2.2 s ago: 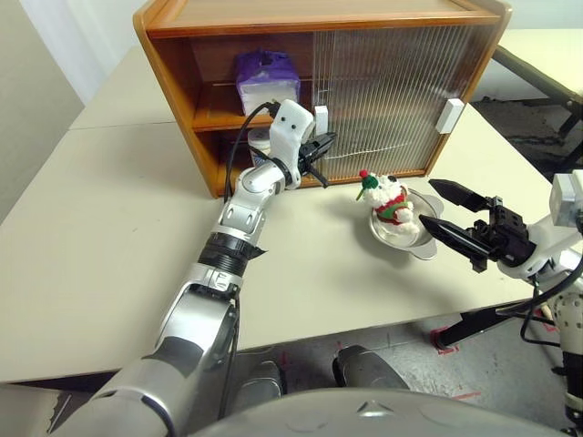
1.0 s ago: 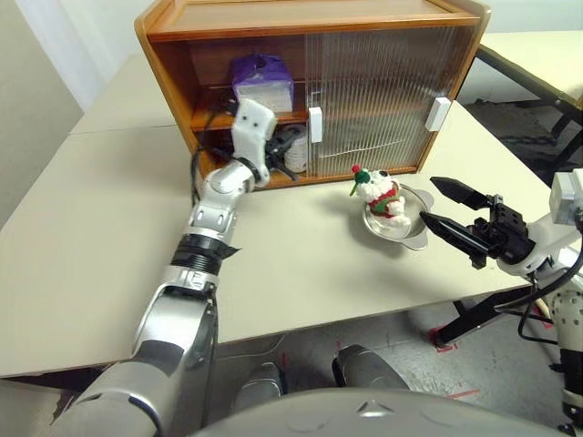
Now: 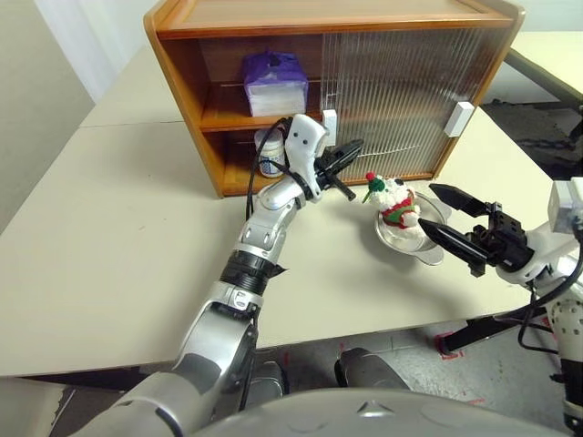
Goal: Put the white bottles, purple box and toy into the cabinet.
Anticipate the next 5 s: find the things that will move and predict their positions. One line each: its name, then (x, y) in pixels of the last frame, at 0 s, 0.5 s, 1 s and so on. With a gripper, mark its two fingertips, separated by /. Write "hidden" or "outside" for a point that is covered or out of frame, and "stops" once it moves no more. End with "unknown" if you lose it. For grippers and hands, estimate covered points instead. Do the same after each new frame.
ribbed glass sliding door: (392, 106) (389, 106) (382, 104) (359, 104) (329, 106) (297, 107) (289, 107) (284, 106) stops
cracked ribbed glass sliding door: (404, 106) (401, 105) (394, 103) (377, 102) (383, 103) (396, 104) (416, 105) (434, 107) (442, 107) stops
white plush toy with green hat: (396, 205) (396, 204) (390, 202) (379, 199) (382, 200) (390, 201) (401, 206) (411, 211) (416, 215) stops
steel bowl with handles: (413, 225) (412, 225) (407, 222) (396, 218) (399, 218) (406, 221) (417, 228) (427, 235) stops
left gripper: (361, 139)/(363, 143) (352, 132)/(354, 136) (337, 124)/(340, 128) (317, 115)/(321, 117) (287, 115)/(290, 117) (253, 116)/(257, 118) (250, 132)/(261, 137) (241, 151)/(261, 160) (216, 177)/(246, 198) (215, 187)/(243, 212) (217, 190)/(244, 216)
right gripper: (429, 185)/(418, 218) (429, 184)/(418, 217) (431, 184)/(420, 217) (433, 186)/(420, 220) (433, 181)/(422, 215) (433, 177)/(424, 211) (440, 171)/(429, 200) (459, 167)/(441, 188) (517, 165)/(484, 173) (533, 144)/(515, 146) (515, 139)/(509, 140)

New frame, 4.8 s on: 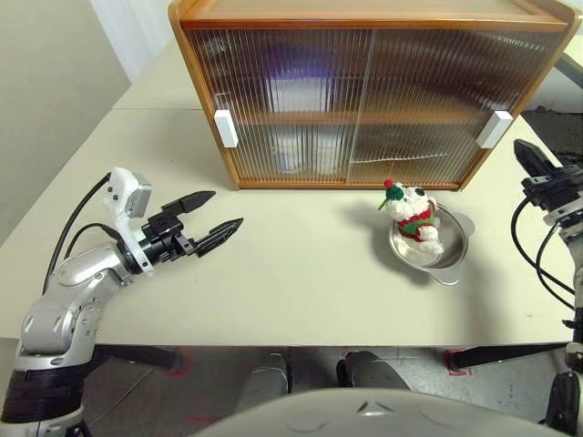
ribbed glass sliding door: (283, 106) (283, 106) (273, 107) (271, 107) (264, 108) (256, 108) (255, 108) (260, 108) (260, 108) (269, 108) (271, 109)
cracked ribbed glass sliding door: (439, 107) (439, 107) (418, 106) (378, 106) (337, 106) (300, 107) (285, 107) (285, 107) (285, 107) (293, 108) (294, 109)
white plush toy with green hat: (414, 216) (414, 216) (406, 215) (404, 214) (398, 213) (391, 214) (391, 214) (395, 215) (395, 216) (402, 217) (402, 216)
steel bowl with handles: (429, 239) (429, 239) (423, 238) (421, 237) (414, 235) (408, 235) (407, 235) (410, 236) (411, 237) (415, 239) (415, 239)
left gripper: (216, 192)/(243, 218) (218, 186)/(245, 213) (219, 187)/(247, 212) (208, 199)/(236, 223) (203, 209)/(230, 233) (202, 211)/(230, 236) (207, 203)/(234, 229) (212, 199)/(239, 224) (213, 195)/(240, 221) (211, 197)/(240, 224) (213, 189)/(241, 217)
right gripper: (521, 140)/(515, 141) (507, 137)/(501, 139) (481, 130)/(476, 132) (446, 126)/(441, 129) (408, 119)/(404, 122) (373, 117)/(369, 120) (359, 113)/(355, 116) (382, 118)/(374, 125) (423, 158)/(406, 178) (382, 183)/(369, 208) (379, 182)/(360, 211)

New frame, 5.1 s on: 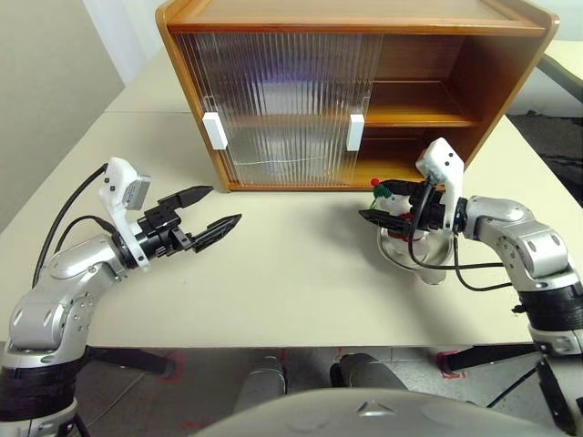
ribbed glass sliding door: (271, 109) (272, 109) (275, 109) (272, 109) (267, 108) (262, 107) stops
white plush toy with green hat: (403, 216) (408, 213) (421, 176) (437, 95) (427, 72) (424, 66) (417, 68) (418, 70) (421, 88) (415, 88) (403, 82)
left gripper: (213, 188)/(241, 215) (216, 189)/(243, 216) (216, 187)/(243, 215) (211, 183)/(239, 211) (208, 182)/(236, 212) (205, 180)/(233, 209) (214, 187)/(242, 217) (219, 187)/(247, 216) (227, 185)/(254, 216) (230, 180)/(256, 212) (237, 179)/(263, 210)
right gripper: (378, 182)/(358, 212) (387, 180)/(376, 194) (415, 134)/(409, 141) (470, 41)/(458, 49) (463, 34)/(455, 40) (467, 32)/(458, 37) (458, 34)/(448, 38) (466, 33)/(448, 38) (465, 45)/(444, 43) (447, 56)/(425, 63) (437, 51)/(411, 56)

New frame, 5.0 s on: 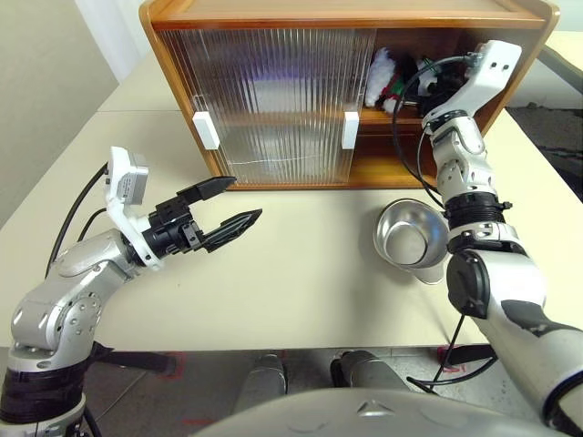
ribbed glass sliding door: (261, 107) (259, 107) (260, 108) (266, 111) (266, 111) (268, 111) (271, 112) (275, 113) (272, 113) (264, 114) (261, 114)
white plush toy with green hat: (403, 82) (403, 83) (404, 84) (404, 87) (406, 88) (411, 88) (414, 89) (416, 91) (413, 91) (409, 89) (405, 87)
steel bowl with handles: (413, 237) (411, 236) (411, 236) (411, 236) (412, 236) (415, 239) (415, 240) (412, 238) (409, 219) (388, 179) (400, 157)
right gripper: (435, 52)/(410, 56) (457, 46)/(428, 50) (453, 61)/(424, 69) (444, 100)/(415, 111) (467, 172)/(451, 178) (445, 198)/(446, 209) (432, 209)/(440, 218) (439, 200)/(442, 205) (441, 187)/(442, 191) (430, 161)/(429, 166) (438, 148)/(437, 153)

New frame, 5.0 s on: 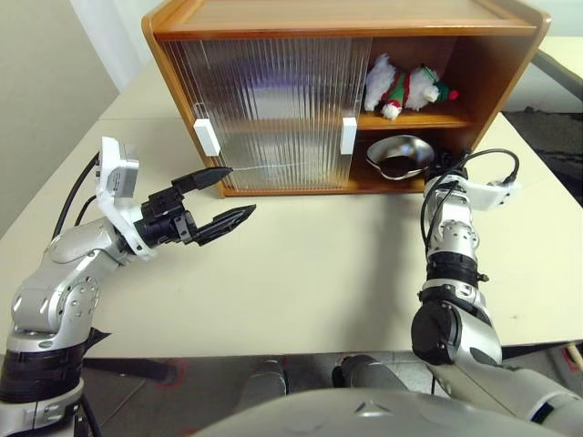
steel bowl with handles: (400, 157) (389, 151) (386, 157) (383, 157) (384, 157) (386, 157) (382, 157) (383, 155) (384, 153) stops
right gripper: (438, 148)/(437, 153) (426, 146)/(425, 150) (432, 135)/(427, 153) (414, 156)/(411, 166) (391, 167)/(390, 172) (376, 144)/(374, 148) (380, 170)/(378, 174) (366, 176)/(364, 180) (360, 178)/(358, 181) (343, 166)/(341, 169) (331, 142)/(328, 144)

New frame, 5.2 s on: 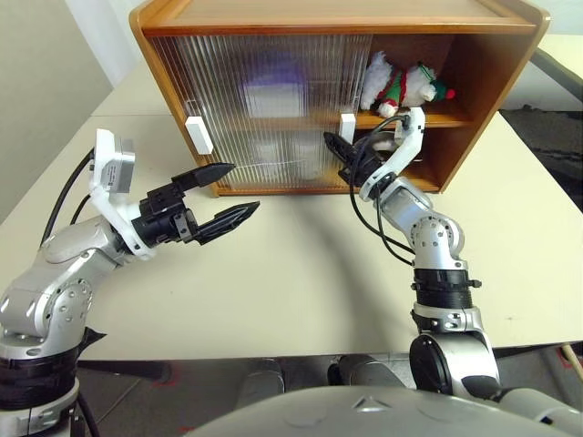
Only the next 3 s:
cracked ribbed glass sliding door: (285, 111) (320, 111) (360, 110) (399, 109) (404, 109) (401, 108) (408, 109)
white plush toy with green hat: (403, 86) (400, 85) (397, 85) (394, 85) (392, 84) (389, 83) (397, 86)
left gripper: (235, 165)/(260, 202) (238, 164)/(261, 201) (241, 164)/(263, 201) (244, 164)/(265, 201) (193, 171)/(222, 197) (128, 180)/(166, 192) (59, 179)/(108, 182)
right gripper: (326, 132)/(323, 135) (359, 128)/(356, 130) (397, 124)/(394, 126) (435, 120)/(432, 122) (468, 127)/(464, 129) (500, 137)/(495, 139) (525, 142)/(519, 145)

